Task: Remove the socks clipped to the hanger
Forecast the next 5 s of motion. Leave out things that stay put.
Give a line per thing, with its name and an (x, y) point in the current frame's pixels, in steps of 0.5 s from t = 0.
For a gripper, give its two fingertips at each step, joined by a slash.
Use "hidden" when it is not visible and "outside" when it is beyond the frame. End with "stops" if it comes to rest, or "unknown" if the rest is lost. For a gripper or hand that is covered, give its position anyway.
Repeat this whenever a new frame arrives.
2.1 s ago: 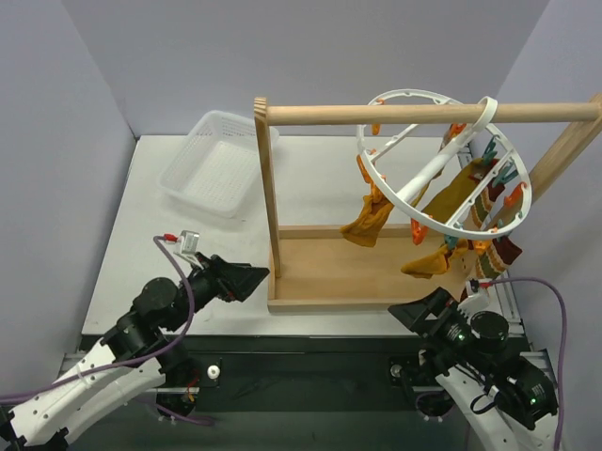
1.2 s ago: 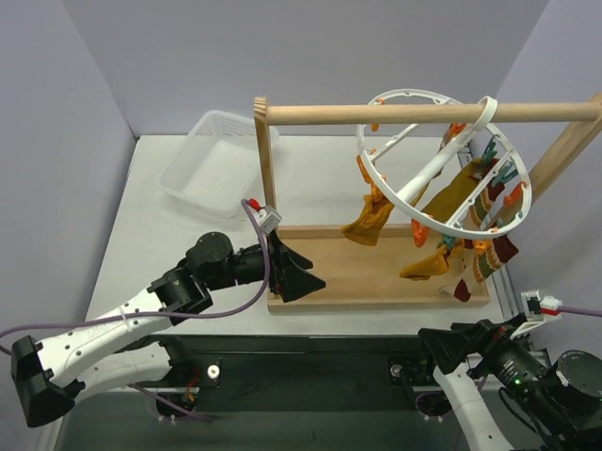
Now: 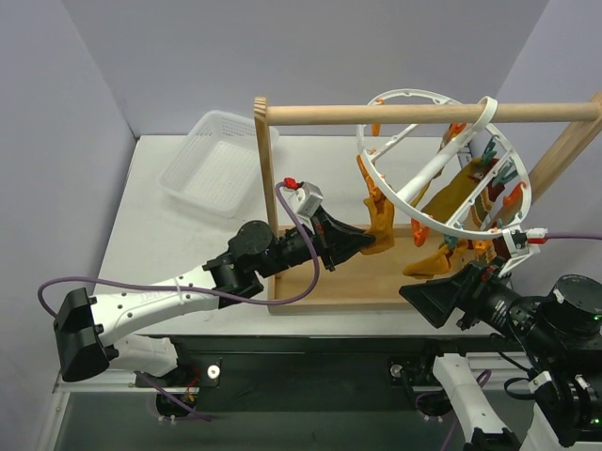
orange sock: (379, 225) (405, 258) (406, 266) (408, 269) (406, 272) (406, 272) (407, 275) (405, 288) (398, 312) (390, 335) (393, 340)
orange sock: (435, 263) (444, 266) (455, 266) (464, 263) (455, 267) (456, 266) (462, 266) (460, 267) (463, 267) (467, 268) (451, 264)
striped sock: (483, 261) (494, 250) (498, 246) (498, 244) (497, 244) (497, 244) (497, 245) (496, 246) stops
robot's left gripper: (374, 236)/(375, 237) (400, 278)/(400, 278) (402, 283)/(402, 283) (407, 285)/(407, 289) (380, 232)/(396, 250) (389, 216)/(409, 235) (402, 213)/(414, 223) (406, 214)/(410, 218) (370, 254)/(386, 284) (390, 316)/(381, 353) (391, 344)/(391, 344)
robot's right gripper: (403, 289)/(426, 283) (403, 295)/(421, 290) (406, 298)/(420, 294) (414, 292)/(414, 292) (412, 297)/(412, 297) (412, 298)/(412, 298) (412, 301)/(412, 301) (410, 312)/(410, 312) (408, 322)/(408, 322) (401, 339)/(401, 339) (397, 341)/(400, 336)

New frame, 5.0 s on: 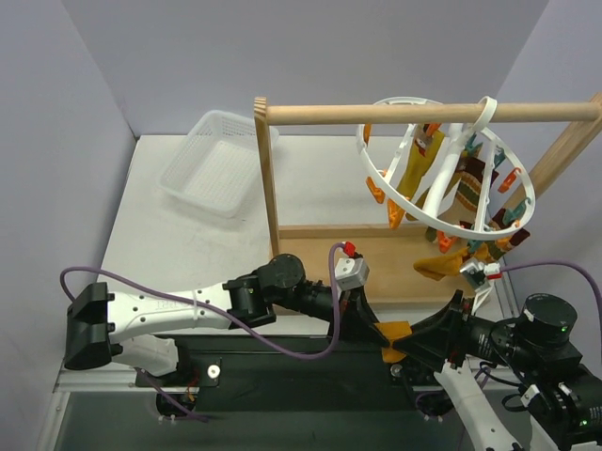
orange sock: (393, 340) (299, 283) (228, 260) (213, 197) (215, 185) stops
orange sock: (450, 263) (454, 264) (465, 267) (451, 265) (453, 265) (462, 267) (458, 266) (462, 267) (466, 267) (469, 267) (470, 278)
robot's left gripper: (390, 342)/(390, 343) (298, 288)/(299, 288) (228, 261)/(228, 261) (210, 183)/(210, 183) (197, 180)/(221, 167) (203, 221)/(228, 218) (277, 265)/(290, 280) (375, 284)/(390, 317) (416, 254)/(437, 293) (446, 262)/(454, 280) (461, 287)/(461, 287)
robot's right gripper: (396, 343)/(401, 334) (397, 336)/(412, 323) (399, 333)/(416, 322) (399, 332)/(416, 321) (401, 333)/(418, 323) (410, 323)/(431, 317) (431, 314)/(456, 314) (457, 314)/(484, 318) (456, 311)/(483, 316) (464, 311)/(492, 316) (463, 304)/(488, 310)

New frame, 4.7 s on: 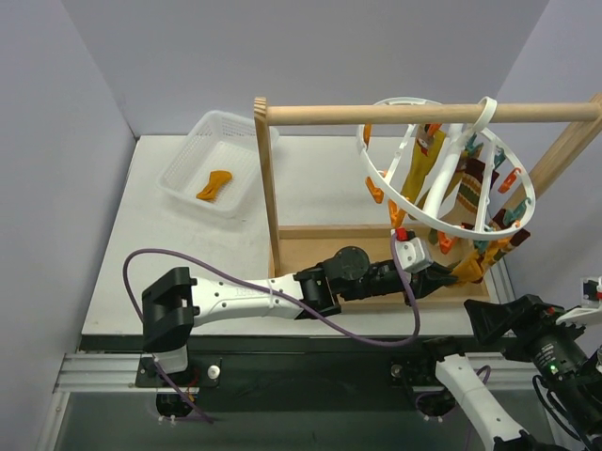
orange sock: (471, 267) (469, 288) (468, 302) (466, 303) (461, 303) (460, 304) (457, 305) (453, 305) (447, 304) (443, 304) (440, 305)
robot's left gripper: (456, 273)/(458, 278) (457, 297)/(457, 297) (460, 311)/(460, 311) (461, 309)/(461, 316) (444, 273)/(455, 297) (469, 247)/(488, 266) (455, 258)/(477, 277) (441, 264)/(465, 289) (435, 278)/(451, 307) (429, 286)/(440, 305) (433, 301)/(433, 301)
robot's right gripper: (470, 302)/(498, 307) (462, 319)/(481, 321) (457, 326)/(470, 323) (454, 320)/(454, 320) (453, 320)/(453, 320) (454, 321)/(454, 321) (454, 321)/(454, 321) (443, 323)/(443, 323) (436, 324)/(436, 324) (433, 326)/(433, 325) (431, 323)/(439, 317)

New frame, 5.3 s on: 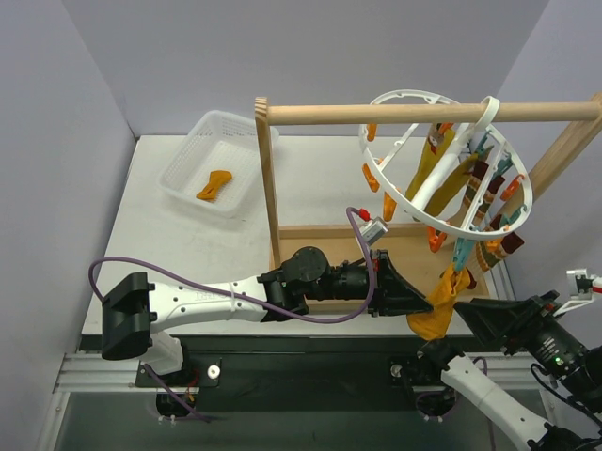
orange sock: (438, 305) (437, 308) (435, 311) (433, 311) (431, 307) (429, 307) (428, 308) (427, 308) (427, 303) (426, 295) (420, 296)
robot's left gripper: (433, 306)/(433, 306) (433, 308)/(433, 308) (433, 310)/(433, 310) (431, 312)/(431, 312) (428, 310)/(428, 310) (424, 309)/(424, 309) (424, 310)/(424, 310) (424, 310)/(424, 310) (424, 308)/(425, 311) (423, 271)/(433, 293) (429, 241)/(449, 259)
robot's right gripper: (457, 303)/(471, 300) (463, 270)/(481, 265) (438, 252)/(456, 246) (429, 243)/(442, 239) (445, 245)/(451, 242) (446, 244)/(448, 243) (442, 250)/(453, 244) (440, 279)/(452, 269) (433, 283)/(433, 283) stops

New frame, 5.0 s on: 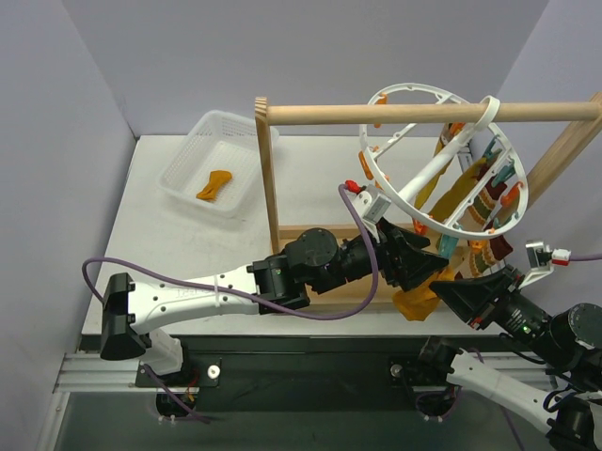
orange sock: (420, 296) (420, 298) (416, 307) (416, 316) (411, 318) (399, 315) (347, 284) (256, 246) (219, 193) (227, 179) (227, 179)
robot's left gripper: (429, 241)/(449, 259) (438, 237)/(460, 253) (451, 239)/(460, 245) (427, 262)/(446, 283) (394, 294)/(405, 326) (391, 325)/(393, 341) (345, 294)/(345, 294) (229, 236)/(229, 236) (216, 179)/(216, 179) (204, 195)/(228, 181) (220, 227)/(238, 228)
robot's right gripper: (432, 283)/(432, 283) (431, 284)/(431, 283) (425, 293)/(425, 293) (425, 301)/(426, 301) (417, 307)/(417, 307) (401, 304)/(401, 304) (393, 299)/(407, 292) (398, 297)/(417, 292) (400, 297)/(419, 294) (404, 297)/(423, 294) (415, 296)/(435, 294)

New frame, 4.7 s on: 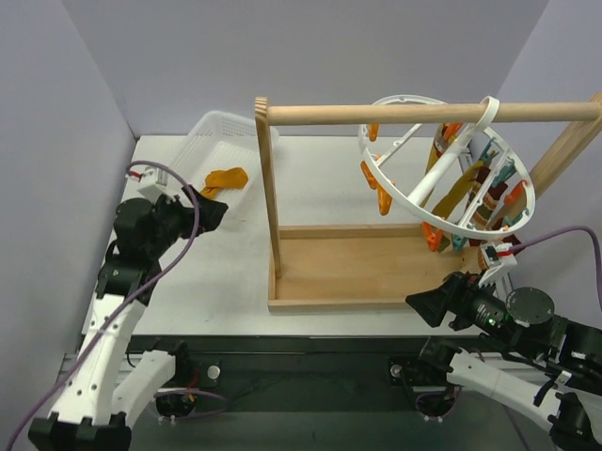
striped sock: (489, 264) (488, 263) (487, 262) (487, 262) (485, 263) (470, 267) (454, 270) (414, 265) (395, 265) (396, 275) (400, 278)
robot's left gripper: (202, 209)/(226, 203) (265, 258)/(278, 269) (348, 295)/(367, 327) (421, 273)/(443, 305) (454, 270)/(473, 295) (452, 284)/(452, 284) (421, 295)/(421, 295) (366, 288)/(366, 288) (346, 283)/(346, 284) (354, 300)/(354, 301) (359, 311)/(359, 311)
robot's right gripper: (409, 297)/(429, 294) (419, 293)/(439, 292) (429, 287)/(449, 288) (433, 285)/(453, 286) (440, 284)/(459, 286) (439, 287)/(457, 288) (426, 301)/(442, 295) (425, 305)/(440, 297) (443, 270)/(463, 266) (444, 252)/(464, 246) (445, 242)/(458, 238)

